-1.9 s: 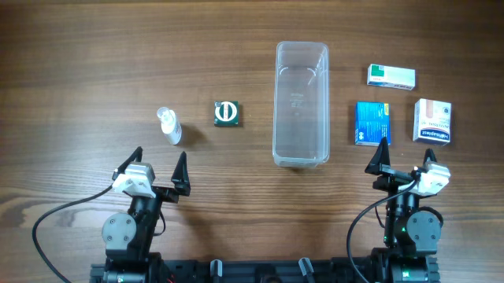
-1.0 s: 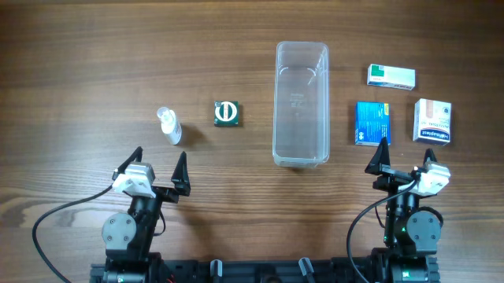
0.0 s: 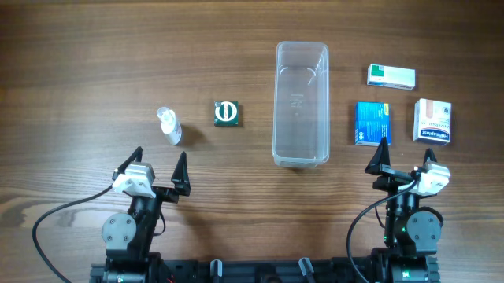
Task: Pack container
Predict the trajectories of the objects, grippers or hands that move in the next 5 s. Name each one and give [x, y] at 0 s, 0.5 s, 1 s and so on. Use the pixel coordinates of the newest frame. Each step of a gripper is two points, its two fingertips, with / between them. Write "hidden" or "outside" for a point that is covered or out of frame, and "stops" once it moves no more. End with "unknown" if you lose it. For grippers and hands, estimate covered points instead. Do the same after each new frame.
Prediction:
blue box: [373, 123] [373, 123] [373, 123] [373, 123] [373, 123] [371, 123] [370, 123] [371, 109] [348, 101] [309, 117] [294, 123]
robot's right gripper: [385, 140]/[427, 149] [396, 134]/[428, 143] [387, 100]/[436, 101] [359, 91]/[398, 92] [357, 117]/[392, 119] [356, 122]/[391, 124] [351, 128]/[383, 128] [355, 122]/[380, 124] [316, 64]/[345, 65] [285, 64]/[317, 65] [329, 55]/[369, 60]

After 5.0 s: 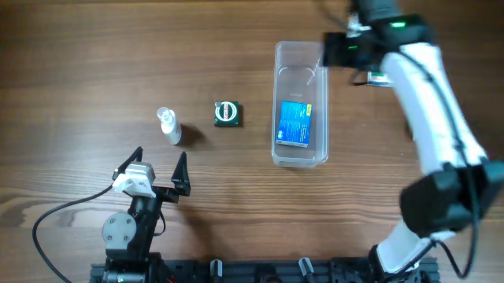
white Hansaplast box: hidden [432, 122] [432, 122] [432, 122] [431, 115] [373, 101] [300, 86] [295, 105] [290, 121] stops
robot's right gripper: [329, 55]/[369, 60] [425, 102]/[462, 114] [416, 111]/[452, 119] [412, 119]/[446, 127] [416, 116]/[442, 126] [348, 70]/[375, 72] [285, 90]/[316, 86] [287, 116]/[315, 117] [276, 123]/[305, 124] [278, 111]/[313, 113] [387, 40]/[424, 54]

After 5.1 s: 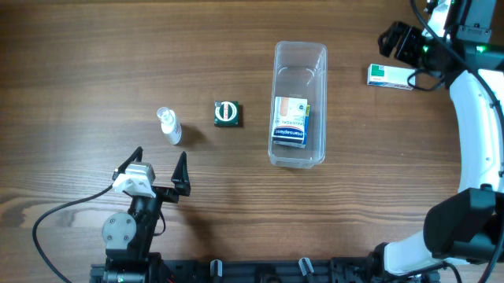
slim white and green box: [391, 77] [391, 77] [391, 77] [391, 77] [391, 77] [391, 78] [396, 82] [399, 86] [400, 88] [397, 78] [363, 56]
robot's right gripper: [381, 38]/[416, 53] [394, 38]/[415, 71] [391, 45]/[405, 79] [385, 54]/[397, 87] [381, 62]/[391, 93] [378, 68]/[389, 99] [392, 74]/[409, 103] [393, 80]/[406, 107] [396, 82]/[404, 99] [396, 81]/[404, 95] [349, 33]/[364, 46]

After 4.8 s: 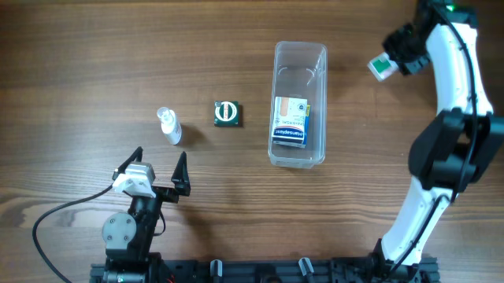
slim white and green box: [391, 61] [320, 48] [313, 59] [307, 72] [304, 83] stops
robot's left gripper: [143, 149]/[183, 153] [143, 149]/[183, 153] [143, 149]/[183, 153] [143, 149]/[183, 153] [143, 149]/[183, 153] [143, 149]/[183, 153] [143, 149]/[183, 153] [143, 149]/[183, 153] [163, 141]/[203, 162] [164, 105]/[204, 126] [196, 81]/[237, 87]
robot's right gripper: [385, 49]/[395, 64] [313, 38]/[331, 48] [304, 48]/[322, 54] [301, 60]/[319, 66] [299, 63]/[319, 67] [330, 29]/[370, 44] [425, 59]/[449, 92] [423, 65]/[444, 99] stops

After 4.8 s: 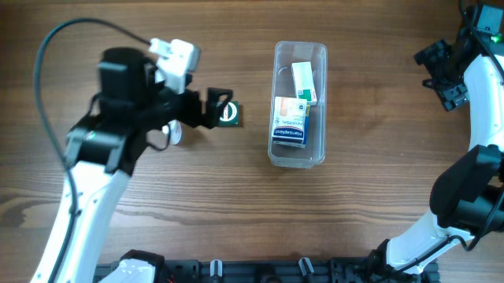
robot's left gripper: [194, 79]/[232, 94] [200, 89]/[239, 90] [204, 104]/[240, 103] [205, 112]/[241, 109] [208, 108]/[243, 105] [209, 111]/[243, 110] [207, 116]/[241, 115] [213, 113]/[234, 113] [215, 96]/[237, 96] [266, 47]/[290, 50] [289, 52]/[313, 57]

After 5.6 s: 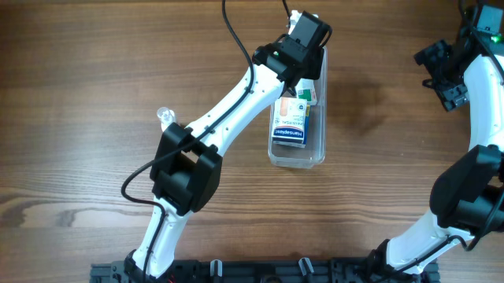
small dark green box: hidden [300, 82] [287, 83] stops
robot's left gripper: [293, 56]/[316, 60] [295, 57]/[325, 61] [294, 56]/[330, 63] [235, 46]/[281, 53] [146, 86]/[190, 85] [154, 115]/[194, 116] [153, 125]/[191, 125] [160, 125]/[186, 126] [165, 125]/[181, 126] [167, 125]/[178, 125] [172, 113]/[182, 113]

